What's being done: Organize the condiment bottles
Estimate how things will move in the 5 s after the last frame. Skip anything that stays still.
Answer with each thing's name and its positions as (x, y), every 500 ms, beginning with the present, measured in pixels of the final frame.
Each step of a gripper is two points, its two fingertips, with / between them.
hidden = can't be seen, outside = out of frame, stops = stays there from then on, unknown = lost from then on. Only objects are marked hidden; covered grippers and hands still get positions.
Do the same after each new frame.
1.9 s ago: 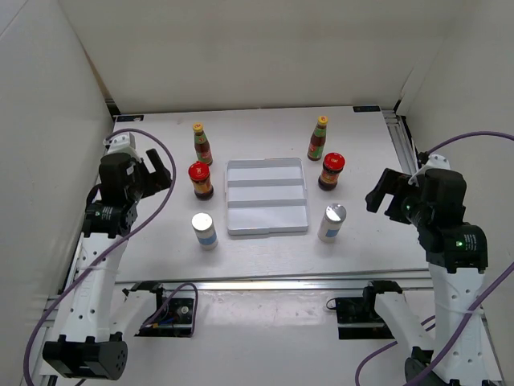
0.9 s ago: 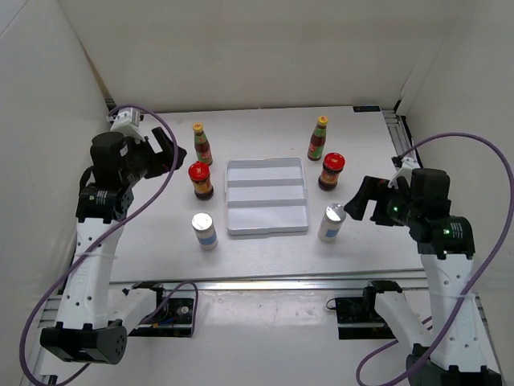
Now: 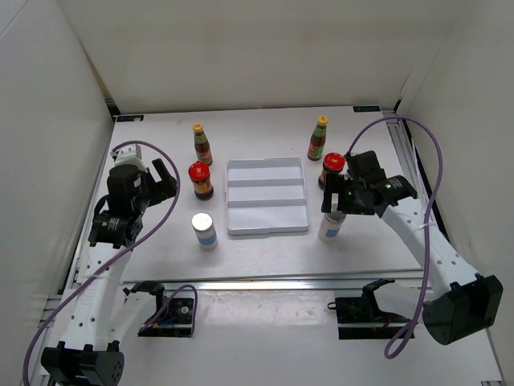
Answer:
white shaker with blue label: (332, 223) (332, 223) (332, 219) (327, 208) (306, 203) (297, 202) stops
white shaker with blue label: (204, 231) (204, 231) (204, 231) (204, 231) (204, 231) (204, 231) (204, 231) (204, 231) (204, 231) (204, 231) (202, 218)
robot's left gripper: (146, 188)/(174, 180) (147, 188)/(174, 180) (147, 188)/(174, 180) (148, 188)/(175, 179) (149, 187)/(176, 178) (149, 187)/(176, 178) (138, 179)/(166, 170) (168, 193)/(193, 186) (188, 211)/(215, 210) (190, 222)/(216, 222) (191, 220)/(211, 219)
robot's right gripper: (323, 209)/(352, 210) (317, 214)/(346, 215) (324, 219)/(343, 220) (320, 192)/(340, 192) (293, 197)/(312, 195) (288, 200)/(306, 197) (289, 192)/(318, 189) (319, 193)/(348, 196) (320, 201)/(349, 206) stops

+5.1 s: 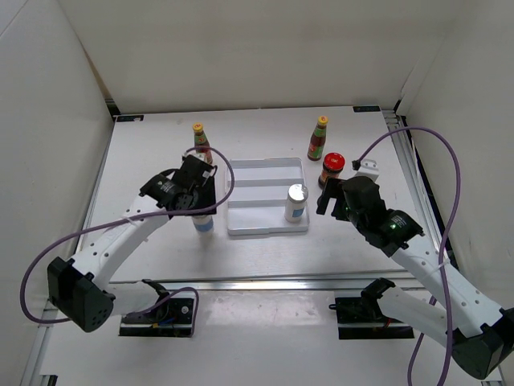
white shaker with blue label: (202, 216) (233, 195) (243, 195) (247, 201) (238, 209) stops
robot's left gripper: (191, 210)/(212, 210) (224, 185)/(244, 186) (235, 186)/(254, 186) (234, 191)/(254, 193) (228, 204)/(247, 207) (224, 201)/(251, 204) (187, 172)/(217, 174) (159, 188)/(188, 186) (161, 189)/(189, 186) stops
robot's right gripper: (319, 200)/(349, 204) (320, 199)/(349, 204) (321, 199)/(350, 204) (321, 199)/(350, 204) (321, 199)/(350, 204) (321, 199)/(350, 204) (333, 191)/(364, 197) (337, 154)/(365, 160) (320, 161)/(346, 164) (321, 166)/(342, 168) (324, 168)/(344, 169)

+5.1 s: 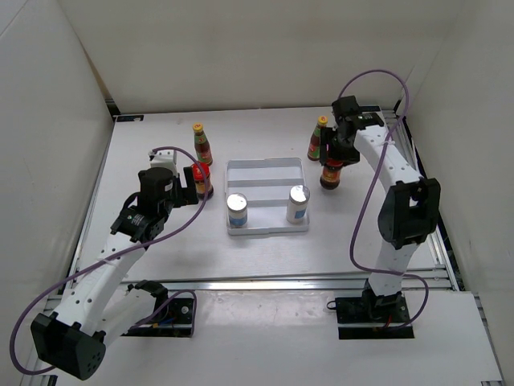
red-lidded sauce jar: (333, 170) (303, 163) (297, 171) (295, 176) stops
red-lidded sauce jar: (201, 180) (201, 180) (201, 180) (201, 180) (201, 180) (201, 180) (201, 180) (201, 180) (201, 182) (211, 174) (225, 166)
robot's left gripper: (164, 188)/(193, 187) (164, 188)/(193, 187) (164, 188)/(193, 187) (164, 188)/(193, 187) (165, 189)/(193, 187) (172, 175)/(200, 174) (187, 171)/(212, 171) (188, 175)/(210, 175) (190, 177)/(211, 177) (187, 166)/(208, 166) (217, 156)/(238, 158)
robot's right gripper: (323, 164)/(344, 164) (297, 154)/(317, 152) (289, 172)/(307, 170) (288, 176)/(306, 172) (282, 171)/(307, 166) (311, 149)/(340, 153) (329, 159)/(355, 166) (332, 159)/(356, 167) stops

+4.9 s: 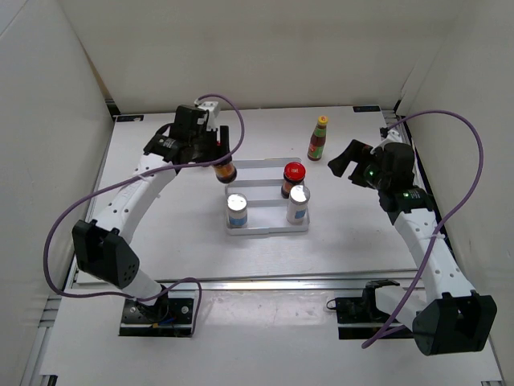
red-lidded sauce jar: (222, 164) (234, 172) (237, 179) stops
robot's left gripper: (208, 156)/(230, 157) (225, 165)/(245, 167) (226, 169)/(246, 172) (226, 171)/(245, 175) (214, 153)/(240, 157) (135, 167)/(168, 161) (124, 199)/(153, 187) (136, 195)/(165, 185) (140, 193)/(170, 184) (145, 193)/(175, 186) (146, 193)/(176, 186)
robot's right gripper: (331, 162)/(354, 170) (331, 164)/(354, 172) (334, 165)/(357, 174) (335, 165)/(357, 175) (341, 162)/(364, 174) (352, 149)/(377, 162) (345, 154)/(367, 167) (321, 96)/(347, 99) (308, 125)/(332, 126) (310, 134)/(329, 135) (312, 134)/(325, 133)

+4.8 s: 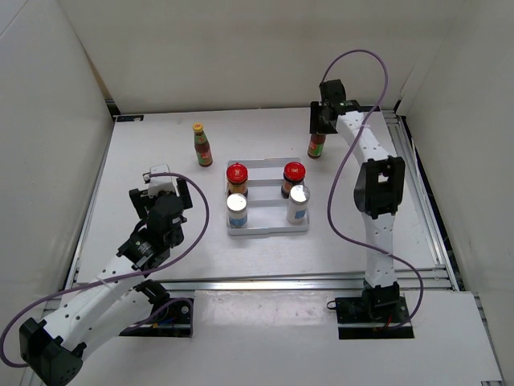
yellow-capped sauce bottle: (318, 137) (311, 128) (298, 143) (291, 154) stops
yellow-capped sauce bottle: (202, 146) (202, 146) (202, 146) (202, 146) (202, 146) (202, 146) (202, 146) (202, 144) (202, 143) (206, 135) (226, 141)
robot's left gripper: (146, 193)/(176, 186) (147, 193)/(177, 186) (148, 194)/(178, 188) (149, 194)/(179, 189) (149, 195)/(178, 189) (162, 167)/(192, 162) (178, 133)/(204, 128) (184, 139)/(207, 136) (192, 130)/(204, 129) (193, 125)/(206, 124) (224, 123)/(236, 124)
robot's right gripper: (313, 132)/(326, 132) (308, 128)/(321, 125) (288, 139)/(301, 135) (284, 152)/(296, 147) (280, 148)/(305, 141) (321, 132)/(354, 129) (322, 163)/(354, 158) (323, 178)/(352, 169) (319, 181)/(348, 172) (325, 189)/(353, 180) (329, 196)/(358, 188)

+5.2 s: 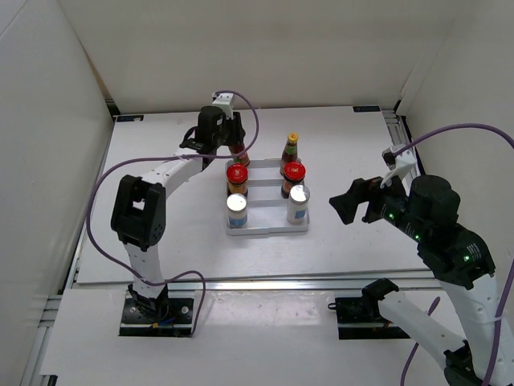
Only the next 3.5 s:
yellow-capped sauce bottle: (237, 146) (242, 148) (243, 158) stops
robot's left gripper: (232, 131)/(244, 132) (239, 132)/(251, 135) (239, 144)/(250, 148) (234, 138)/(257, 146) (215, 93)/(244, 97) (148, 173)/(180, 173) (144, 193)/(175, 191) (147, 196)/(176, 192)
robot's right gripper: (331, 198)/(359, 189) (331, 199)/(359, 191) (329, 202)/(357, 194) (330, 201)/(358, 194) (327, 200)/(355, 197) (333, 209)/(362, 207) (338, 209)/(368, 208) (344, 215)/(375, 216)

